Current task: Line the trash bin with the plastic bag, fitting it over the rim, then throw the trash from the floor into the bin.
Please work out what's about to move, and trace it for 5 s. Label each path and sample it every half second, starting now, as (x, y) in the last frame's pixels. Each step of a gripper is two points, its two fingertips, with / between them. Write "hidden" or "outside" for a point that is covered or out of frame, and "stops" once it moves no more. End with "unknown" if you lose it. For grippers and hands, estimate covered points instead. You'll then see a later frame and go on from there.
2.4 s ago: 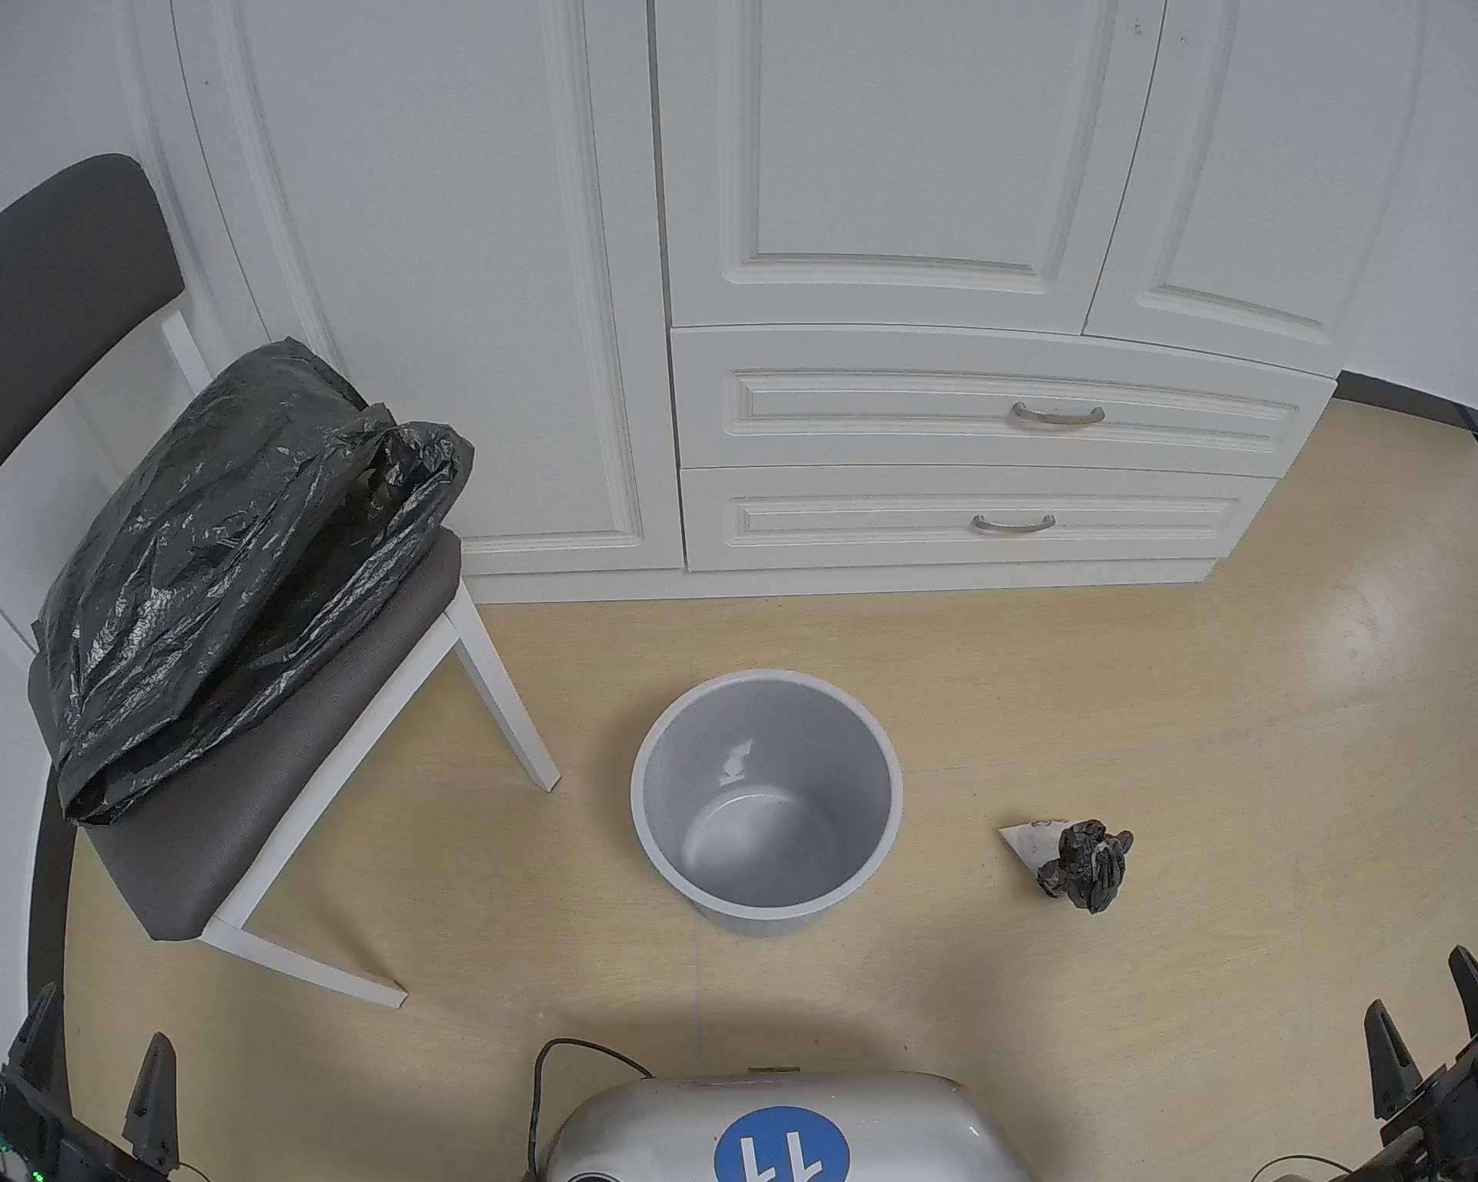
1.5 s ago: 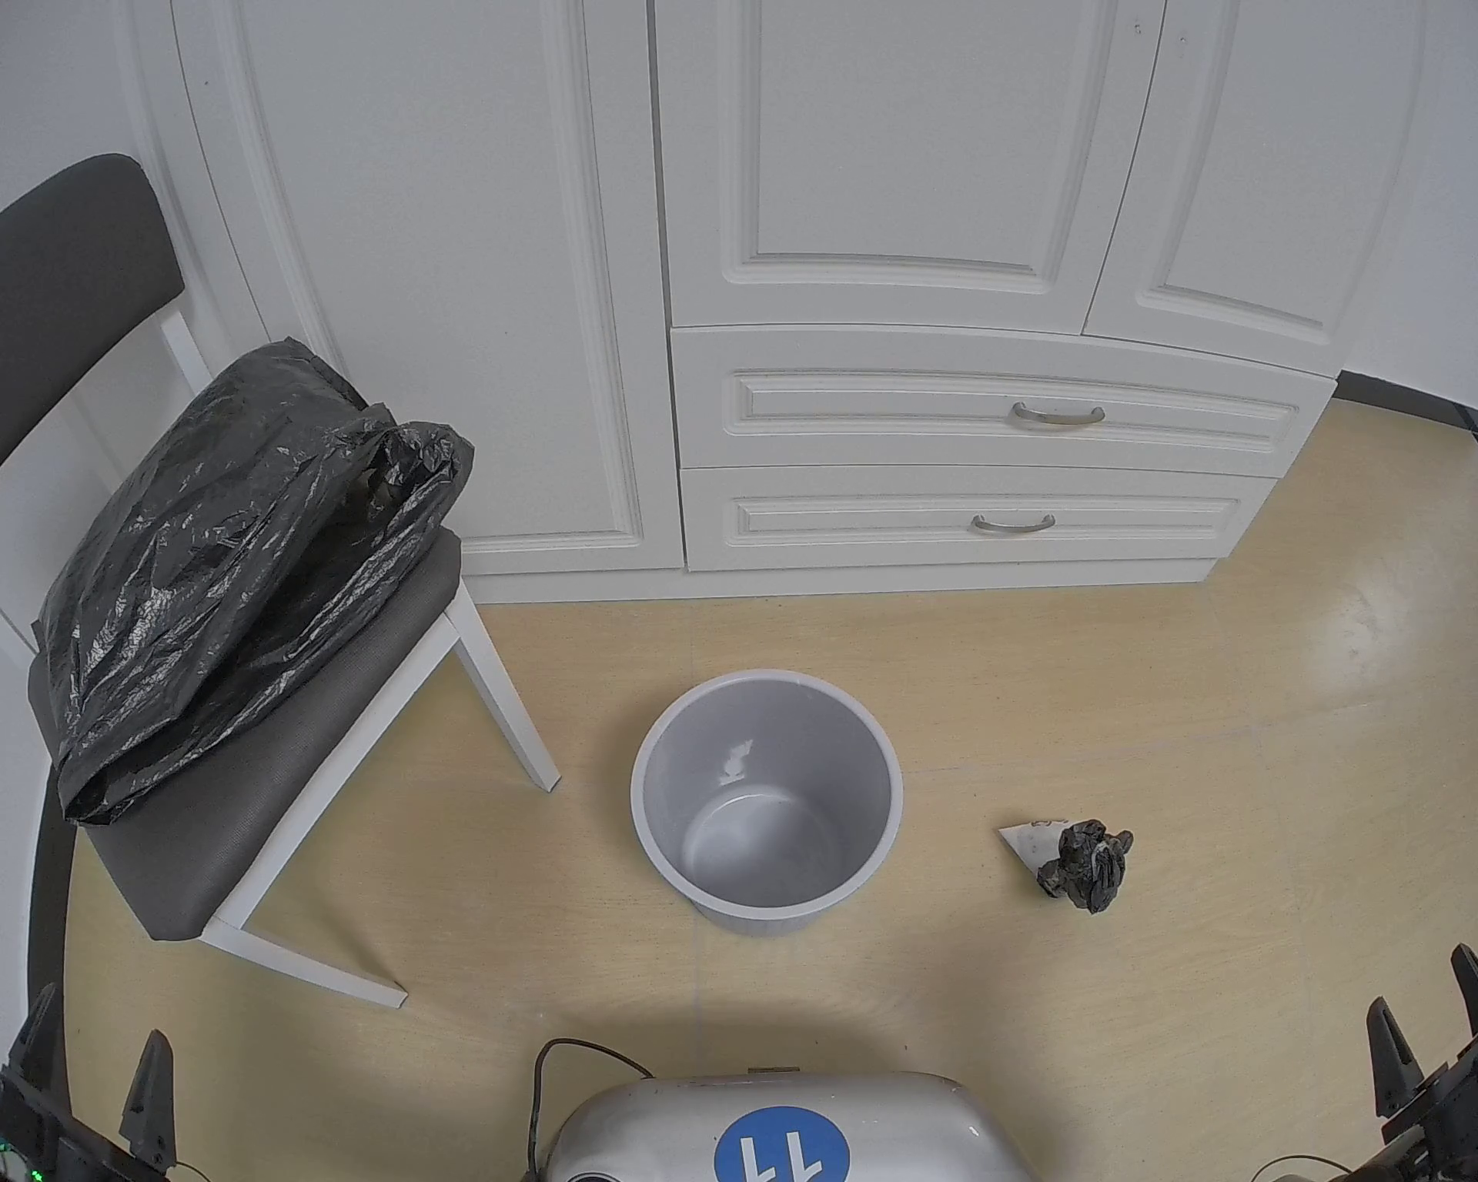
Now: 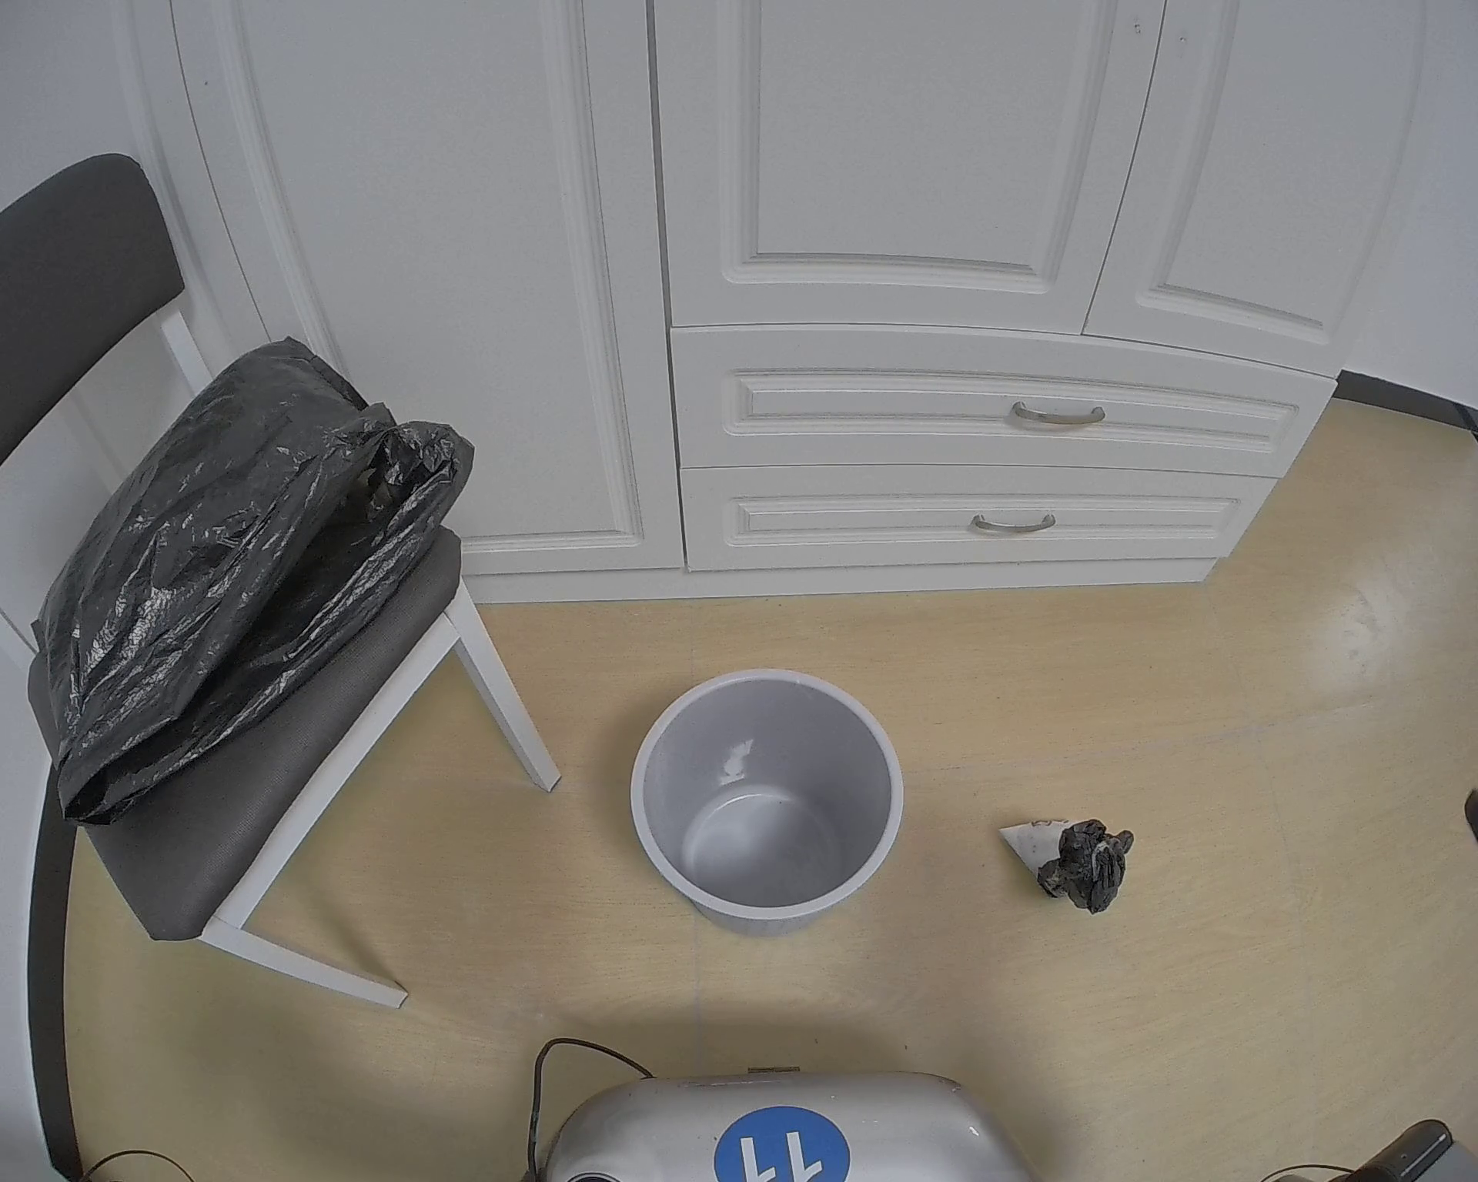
robot's left gripper: outside (5, 725)/(114, 728) outside/(77, 808) outside/(58, 855) outside/(62, 848) outside/(67, 841) outside/(71, 823) outside/(68, 741) (10, 744)/(94, 749) (17, 752)/(100, 756) (26, 753)/(107, 757)
robot's right gripper: (1471, 797)/outside (1398, 673)/(1471, 670) (1320, 720)/(1402, 706) (1302, 740)/(1386, 722) (1296, 746)/(1380, 727) (1296, 745)/(1380, 726) (1295, 746)/(1379, 727) stops

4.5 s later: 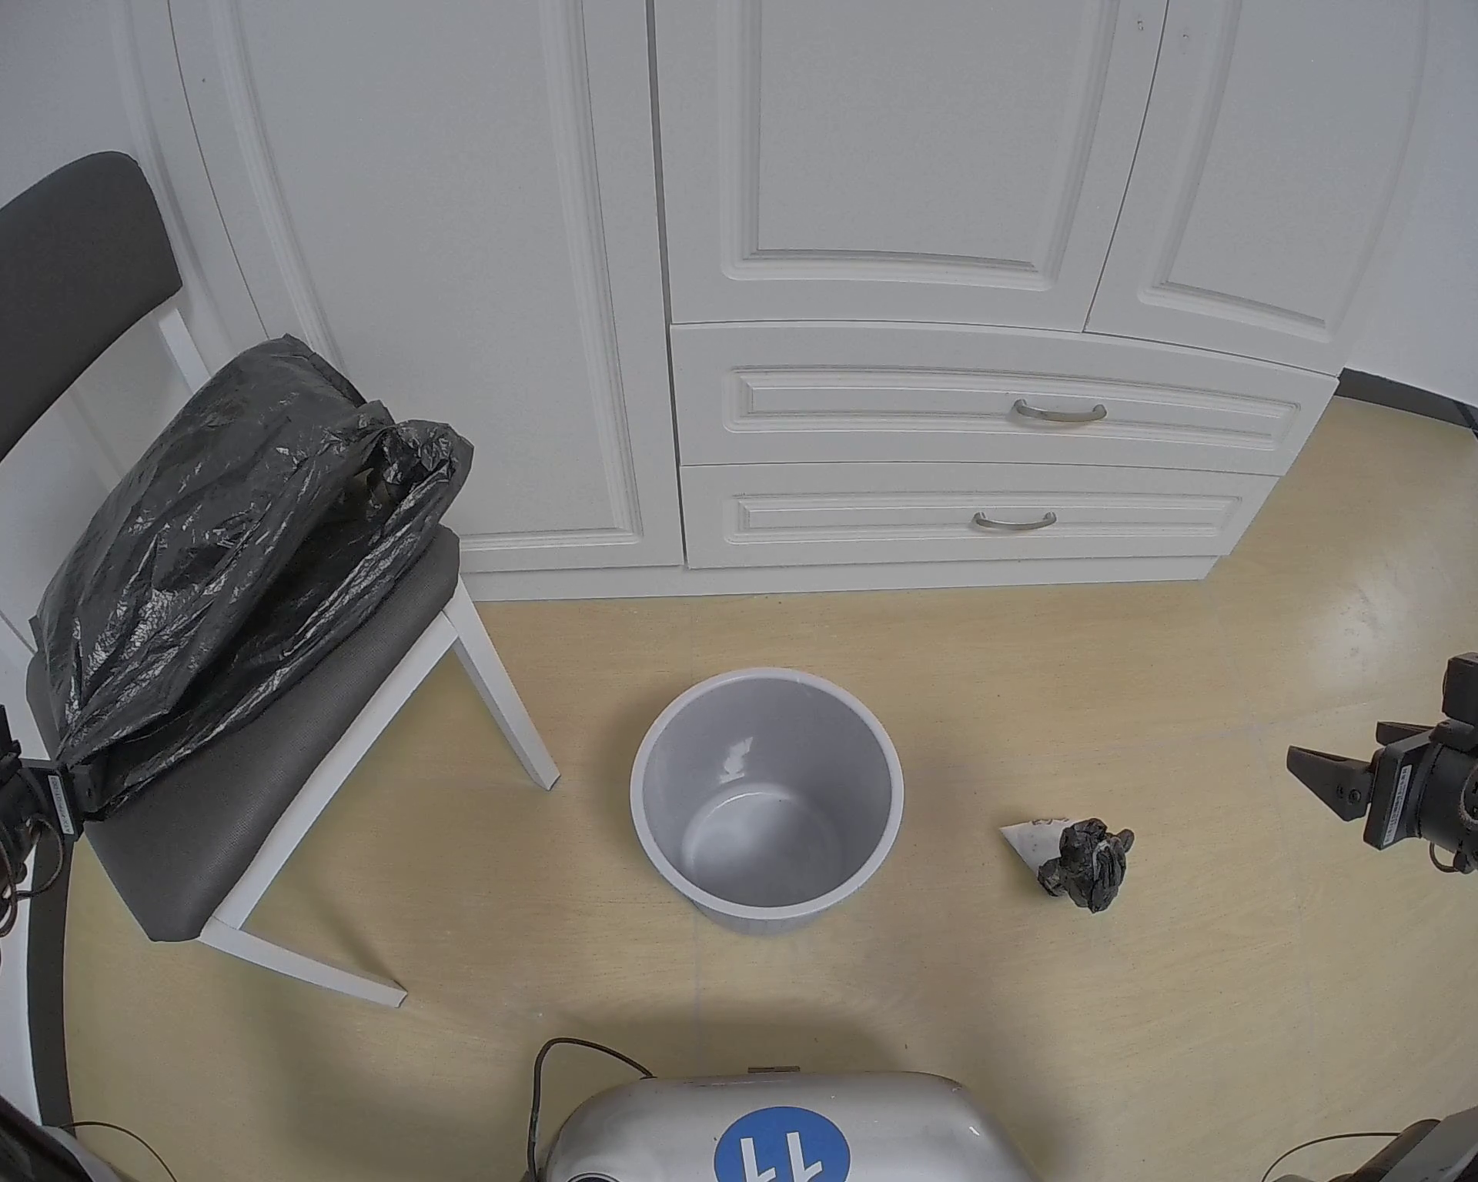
black plastic bag: (245, 568) (246, 569) (247, 570) (277, 572) (350, 578) (424, 583) (537, 590) (565, 545) (527, 518) (552, 542) (538, 517)
robot's left gripper: (17, 752)/(100, 756) (26, 753)/(107, 757) (62, 756)/(67, 756) (52, 708)/(56, 709) (122, 623)/(127, 623) (241, 517)/(247, 516) (365, 325)/(373, 319) (366, 292)/(373, 285) (332, 236)/(340, 228) (380, 265)/(389, 258) (343, 231)/(351, 224)
robot's right gripper: (1294, 754)/(1378, 731) (1293, 757)/(1378, 731) (1294, 758)/(1379, 731) (1288, 776)/(1375, 736) (1293, 720)/(1379, 683) (1268, 728)/(1354, 687) (1196, 779)/(1286, 729) (1132, 858)/(1229, 787) (1098, 853)/(1198, 781) (1050, 868)/(1159, 798) (868, 770)/(1016, 737)

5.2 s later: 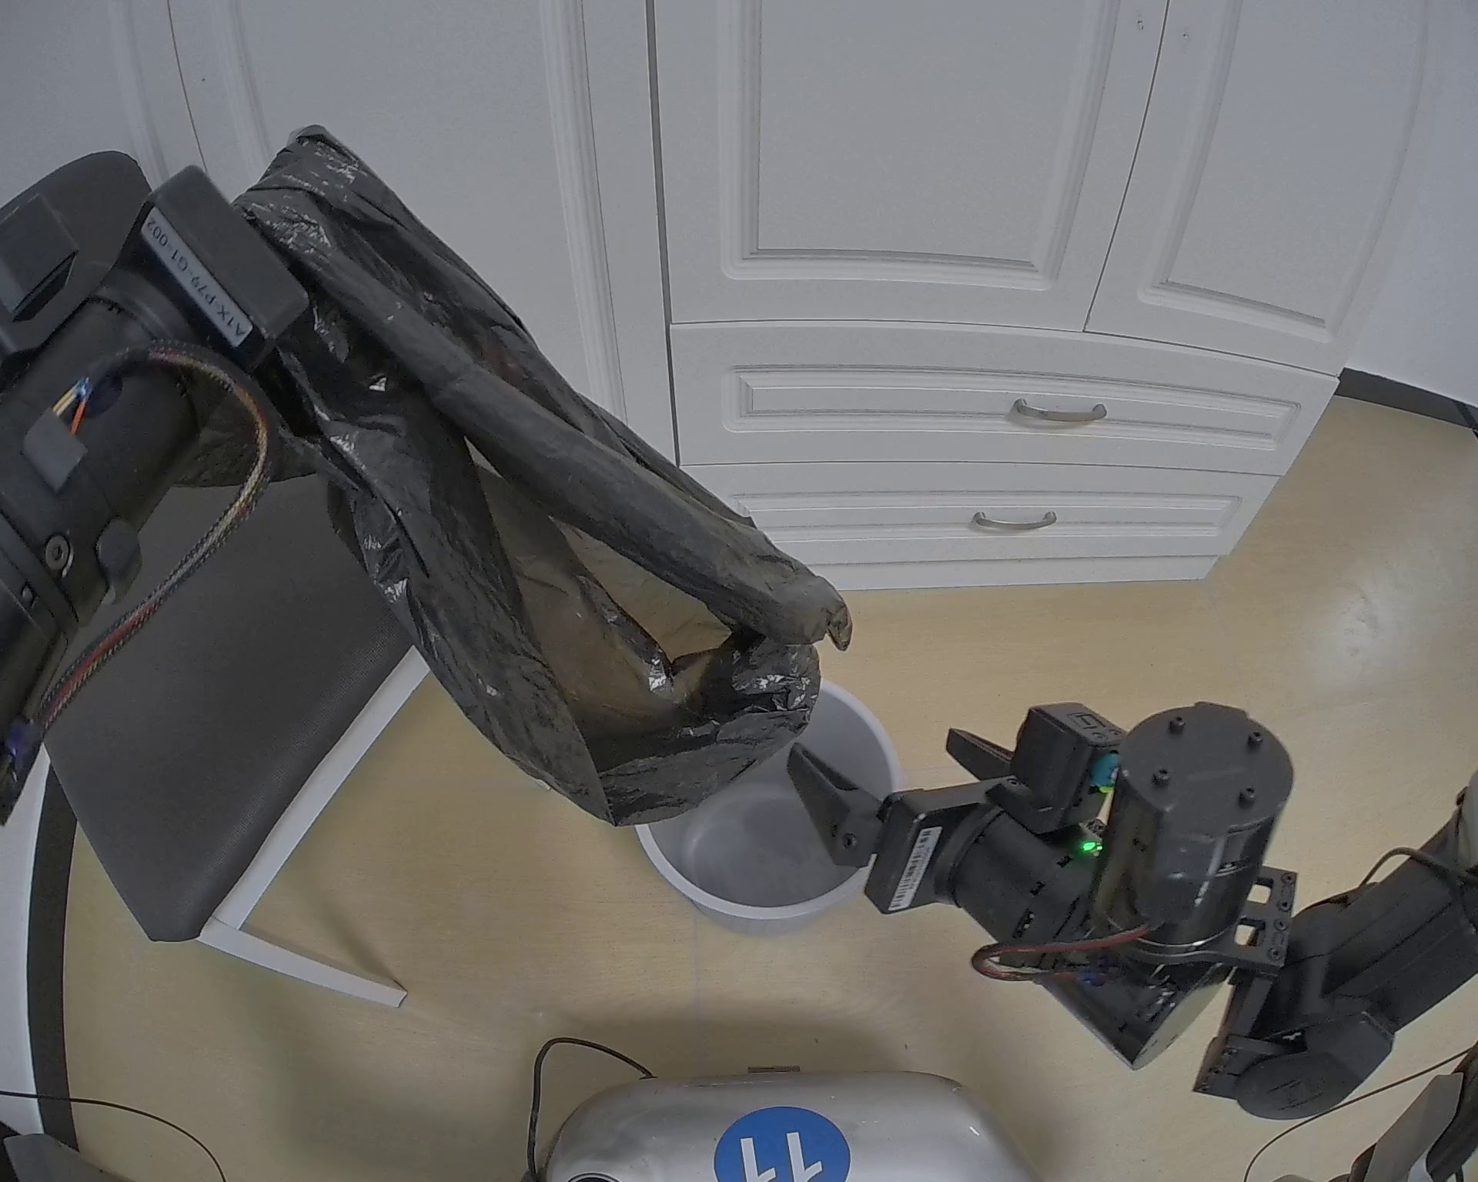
black plastic bag: (527, 501) (514, 496) (511, 496) (510, 499) (505, 496) (499, 493) (493, 493) (498, 502) (564, 518) (693, 561) (808, 660)
robot's left gripper: (324, 210)/(331, 201) (312, 201)/(319, 192) (315, 195)/(323, 186) (330, 196)/(338, 187) (307, 181)/(314, 172) (300, 174)/(307, 164) (289, 166)/(297, 157) (296, 173)/(304, 163) (346, 237)/(354, 229) (482, 430)/(492, 427) (623, 667)/(634, 670)
robot's right gripper: (799, 750)/(949, 737) (719, 707)/(861, 714) (681, 736)/(820, 740) (680, 702)/(820, 713) (698, 700)/(834, 711) (705, 675)/(835, 697) (708, 652)/(832, 686) (736, 673)/(799, 690) (817, 625)/(823, 627) (1002, 530)/(1008, 531) (1105, 533)/(1111, 533)

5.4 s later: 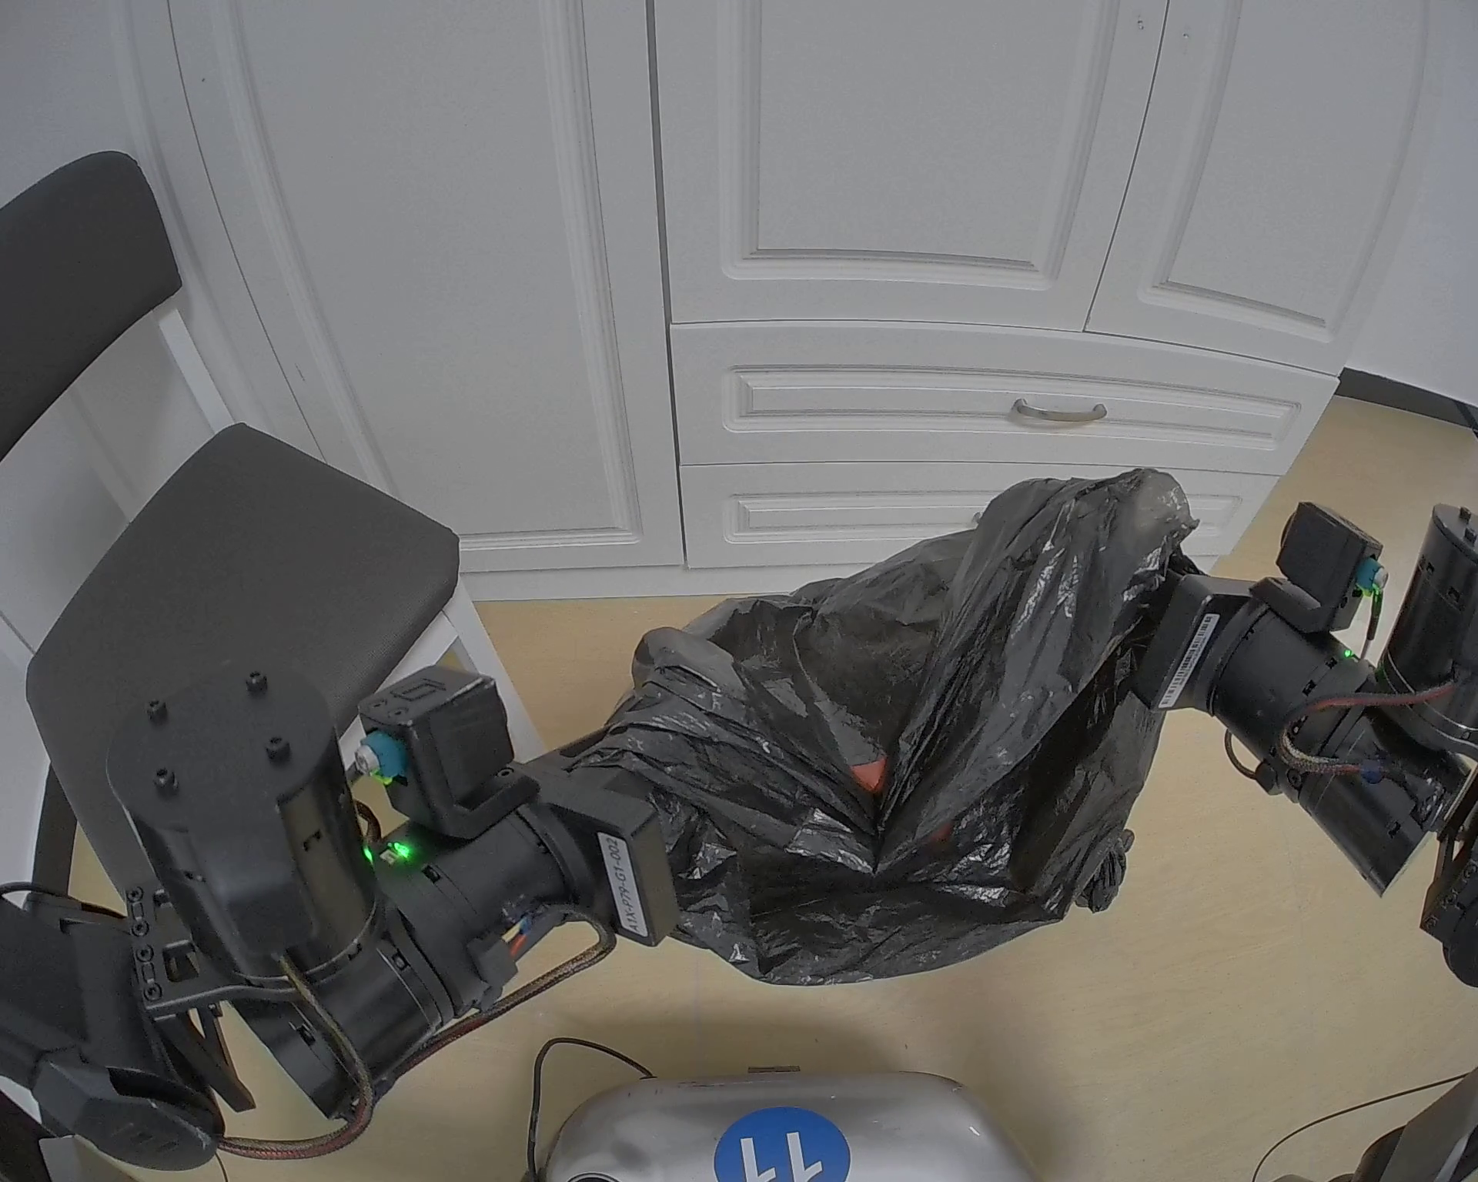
black plastic bag: (901, 739) (878, 796) (873, 840) (890, 803) (902, 782) (910, 782) (923, 799) (936, 817) (940, 827) (905, 806) (928, 792)
robot's left gripper: (660, 728)/(670, 730) (674, 711)/(684, 713) (615, 689)/(625, 691) (592, 684)/(601, 686) (582, 678)/(591, 680) (579, 687)/(588, 689) (594, 716)/(604, 719) (637, 665)/(647, 668) (755, 743)/(765, 747) (854, 775)/(865, 778) (901, 700)/(909, 701)
robot's right gripper: (1116, 546)/(1122, 547) (1086, 692)/(1093, 689) (1130, 796)/(1136, 791) (1200, 746)/(1206, 741) (1235, 741)/(1241, 736) (1260, 763)/(1266, 758) (1259, 770)/(1264, 764) (1242, 779)/(1248, 773) (1184, 748)/(1190, 742) (1075, 685)/(1083, 681) (1050, 744)/(1058, 740)

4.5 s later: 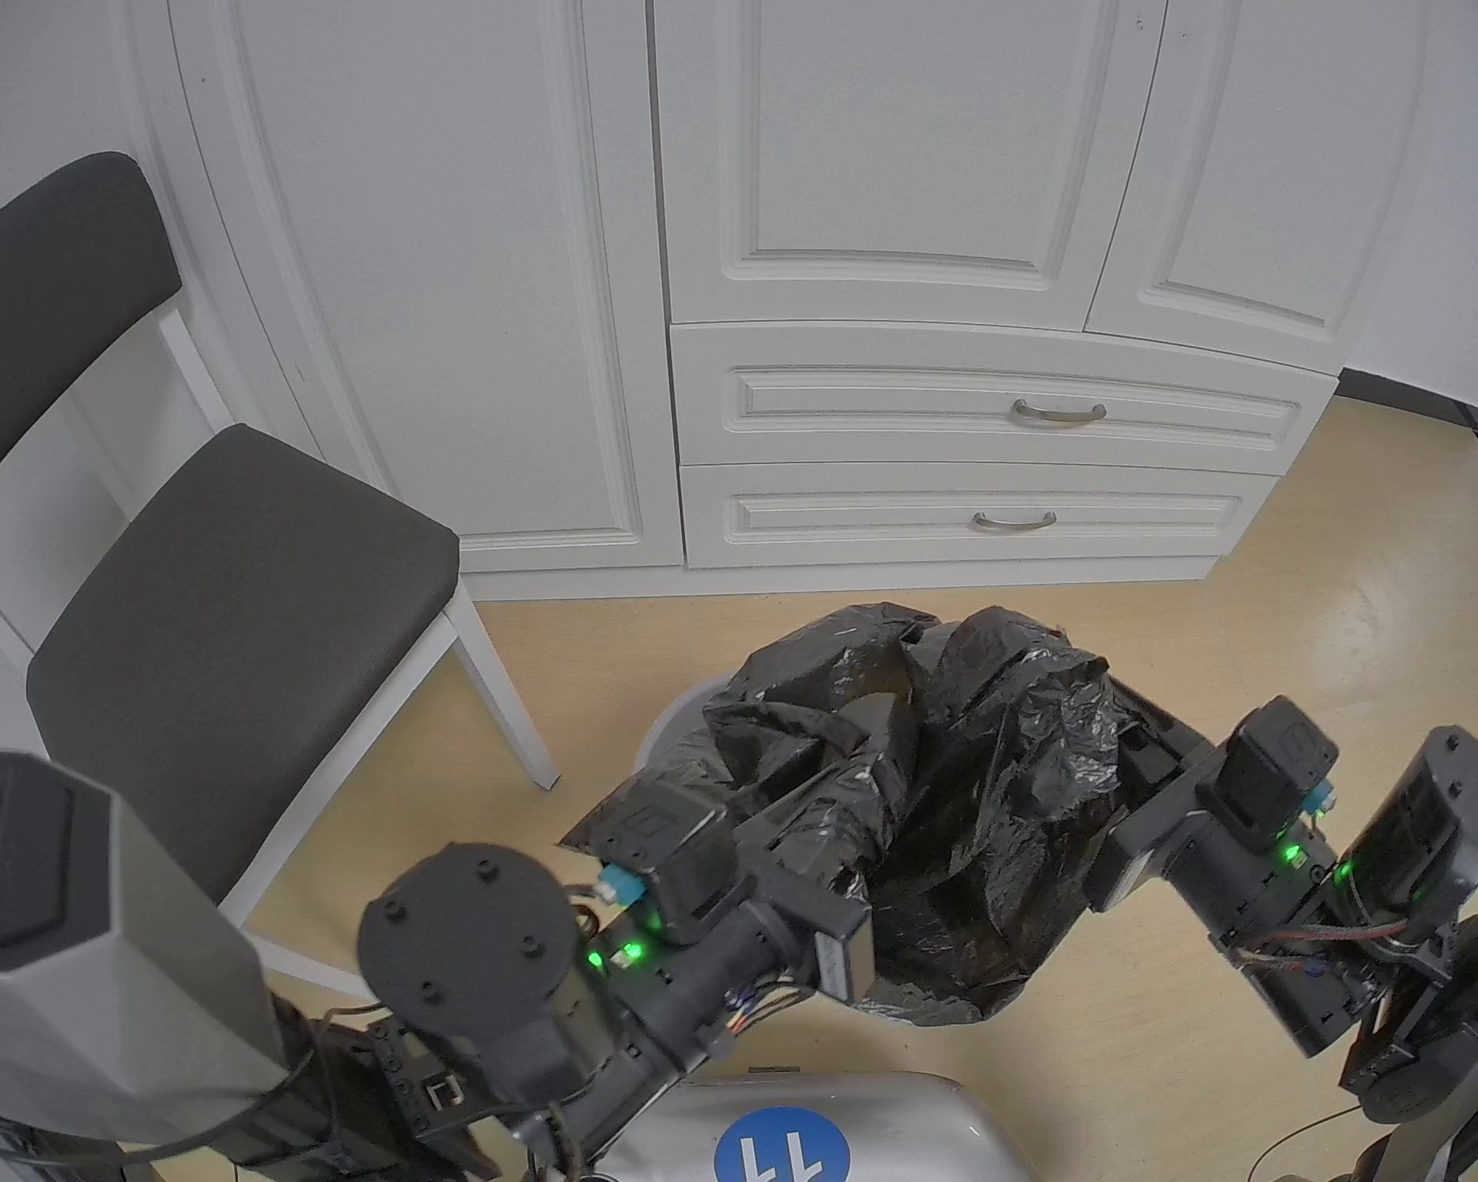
black plastic bag: (905, 806) (928, 792) (954, 796) (926, 801) (891, 804) (875, 825) (873, 844) (876, 847) (877, 844) stops
robot's left gripper: (854, 775)/(865, 778) (901, 700)/(909, 701) (899, 741)/(907, 741) (804, 741)/(811, 741) (780, 800)/(786, 800) (766, 807)/(772, 807) (747, 862)/(793, 873) (752, 902)/(865, 937) (757, 884)/(870, 914) (772, 874)/(891, 899) (791, 877)/(912, 897)
robot's right gripper: (1075, 685)/(1083, 681) (1050, 744)/(1058, 740) (1071, 712)/(1078, 708) (1022, 725)/(1028, 721) (965, 645)/(972, 643) (945, 708)/(952, 708) (931, 651)/(938, 653) (908, 671)/(915, 673) (888, 671)/(895, 674) (856, 676)/(863, 679) (821, 698)/(828, 701)

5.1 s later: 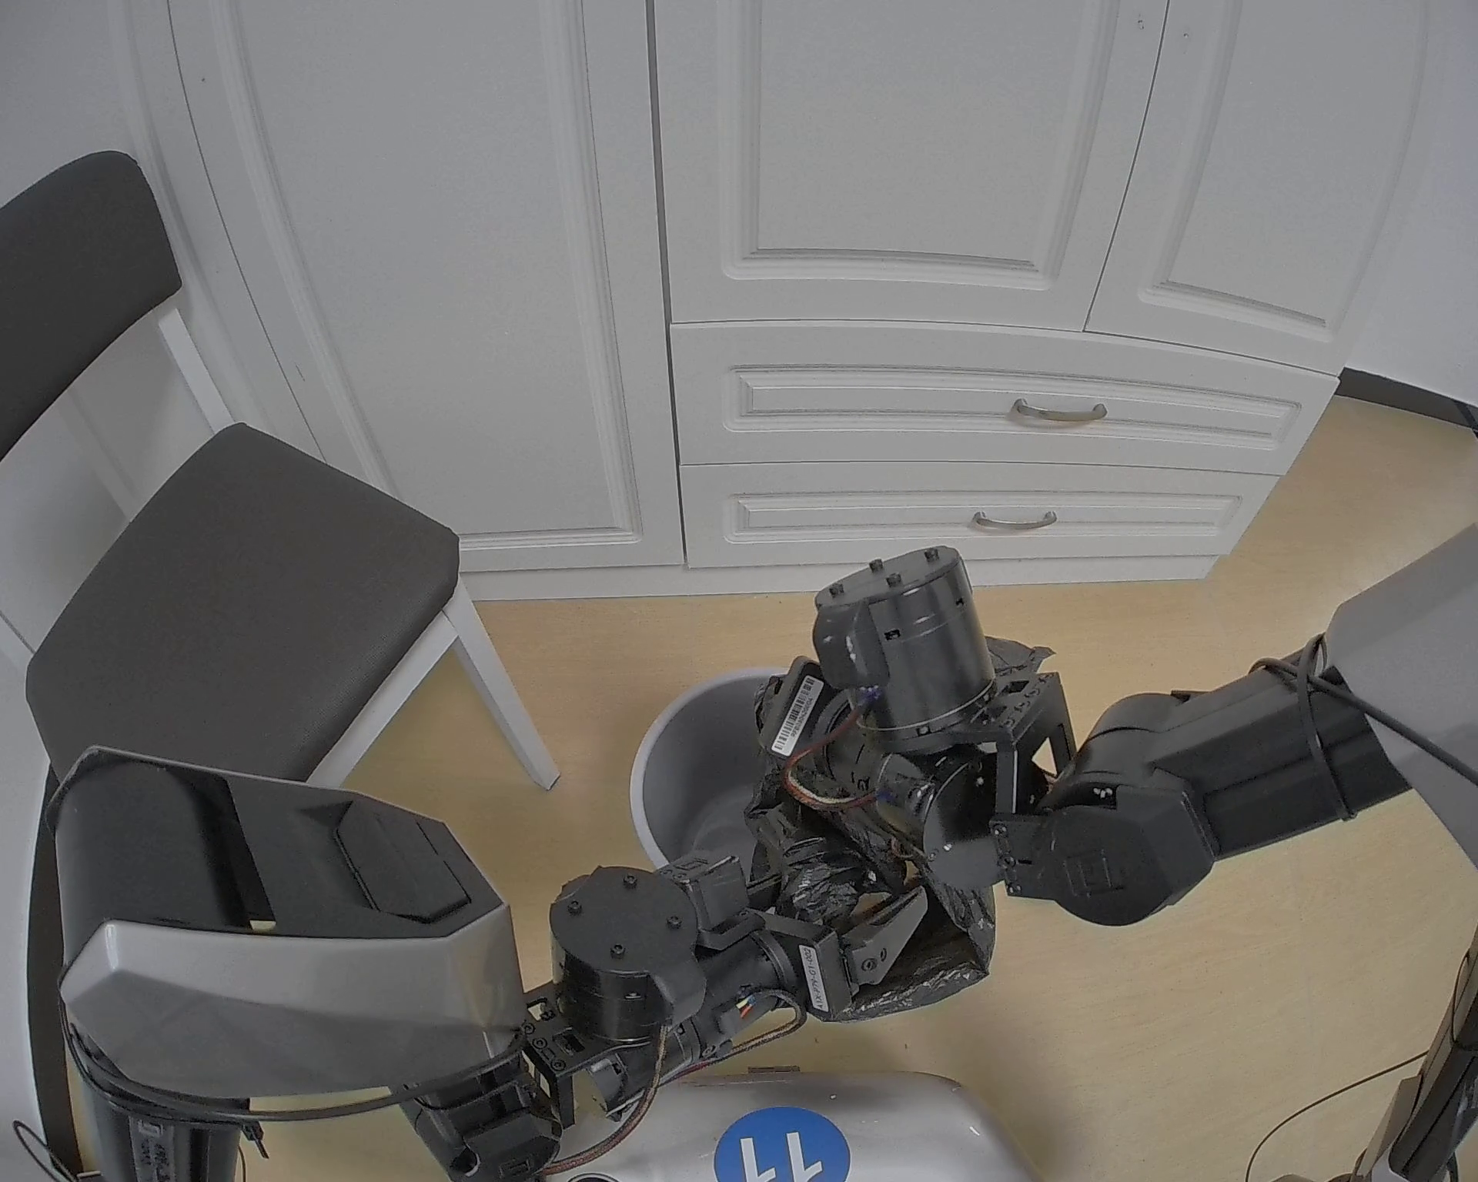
black plastic bag: (882, 831) (882, 808) (878, 790) (865, 787) (853, 779) (846, 751) (838, 724) (824, 719) (810, 714) (781, 723) (723, 748)
robot's left gripper: (796, 879)/(917, 898) (816, 860)/(937, 860) (842, 841)/(927, 834) (877, 839)/(883, 839) (856, 819)/(863, 818) (845, 811)/(852, 811) (830, 784)/(837, 783) (827, 757)/(834, 756) (822, 749)/(829, 748) (777, 789)/(783, 789) (654, 817)/(659, 819)
robot's right gripper: (817, 700)/(824, 703) (788, 726)/(795, 729) (789, 719)/(796, 722) (803, 708)/(811, 711) (804, 640)/(936, 694) (869, 666)/(1009, 693) (923, 751)/(1062, 732) (943, 792)/(1076, 746) (939, 814)/(1070, 756) (1060, 705)/(1066, 703) (1061, 693)/(1068, 692)

